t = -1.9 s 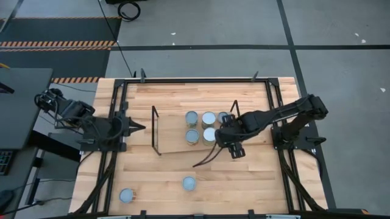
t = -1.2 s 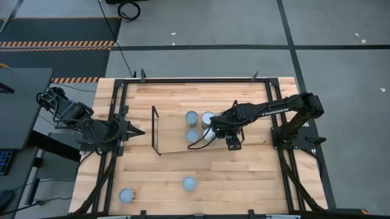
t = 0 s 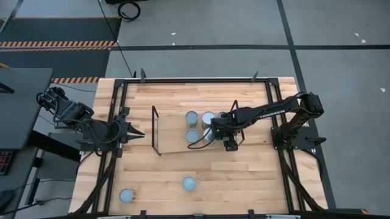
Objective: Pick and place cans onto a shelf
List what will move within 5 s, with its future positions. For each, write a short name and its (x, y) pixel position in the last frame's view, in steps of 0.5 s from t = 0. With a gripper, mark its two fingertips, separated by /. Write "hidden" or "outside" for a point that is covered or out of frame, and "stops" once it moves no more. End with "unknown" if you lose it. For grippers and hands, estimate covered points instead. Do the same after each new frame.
can with pale label: (189, 183) (189, 183) (189, 183) (189, 183) (189, 183) (189, 183) (189, 183) (178, 169) hidden hidden hidden
robot's left gripper: (145, 135)/(144, 137) (145, 135)/(144, 137) (147, 137)/(147, 139) (164, 169)/(163, 171) (181, 179)/(176, 195) (190, 177)/(185, 193) (194, 176)/(191, 192) (185, 166)/(184, 179) (176, 129)/(180, 141) (176, 129)/(180, 139) (176, 131)/(180, 143)
robot's right gripper: (225, 144)/(223, 131) (224, 141)/(222, 128) (225, 139)/(224, 124) (214, 165)/(212, 149) (215, 175)/(213, 160) (217, 176)/(216, 161) (216, 177)/(215, 162) (216, 177)/(215, 162) (215, 177)/(214, 163) (218, 183)/(216, 167) (217, 183)/(216, 168)

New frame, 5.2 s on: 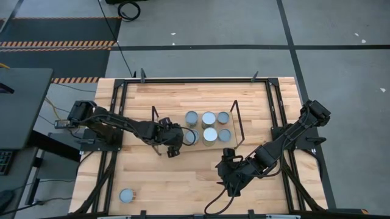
can with orange label: (127, 195) (127, 195) hidden hidden hidden (127, 195) (128, 195) (129, 195) (131, 195) (137, 193) (144, 191)
robot's left gripper: (176, 130)/(180, 144) (174, 126)/(178, 141) (156, 177)/(151, 196) (134, 201)/outside (124, 195)/(126, 209) (121, 191)/(123, 205) (117, 190)/(120, 204) (120, 189)/(118, 204) (130, 187)/(127, 201) (139, 188)/(137, 203) (146, 185)/(145, 199)
robot's right gripper: (217, 183)/(216, 168) (217, 183)/(216, 168) (211, 182)/(211, 167) (211, 184)/(209, 169) (209, 181)/(208, 165) stops

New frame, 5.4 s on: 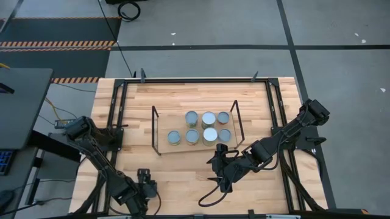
can with orange label: (150, 190) hidden hidden hidden hidden hidden hidden hidden hidden (172, 123) (172, 123)
robot's left gripper: (151, 184)/(149, 200) (155, 184)/(152, 197) (177, 150)/(174, 164) (176, 112)/(176, 124) (174, 115)/(175, 126) (174, 117)/(175, 129) (173, 117)/(174, 129) (173, 117)/(174, 129) (174, 115)/(175, 128) (178, 107)/(179, 121) (159, 104)/(159, 114)
robot's right gripper: (208, 179)/(207, 163) (210, 180)/(208, 165) (209, 169)/(208, 155) (222, 173)/(221, 160) (221, 170)/(219, 157) (220, 171)/(217, 158) (221, 174)/(219, 161) (221, 174)/(218, 161) (221, 172)/(217, 160) (217, 170)/(212, 158) (213, 137)/(211, 128)

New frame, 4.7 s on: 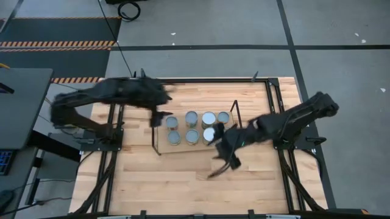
robot's left gripper: (174, 100)/(174, 114) (152, 107)/(152, 114) (146, 115)/(146, 120) (150, 121)/(150, 125) (151, 127)/(150, 131) stops
robot's right gripper: (213, 160)/(208, 148) (219, 127)/(218, 123) (235, 123)/(235, 122) (250, 123)/(250, 123) (245, 130)/(245, 129) (243, 127)/(243, 127) stops

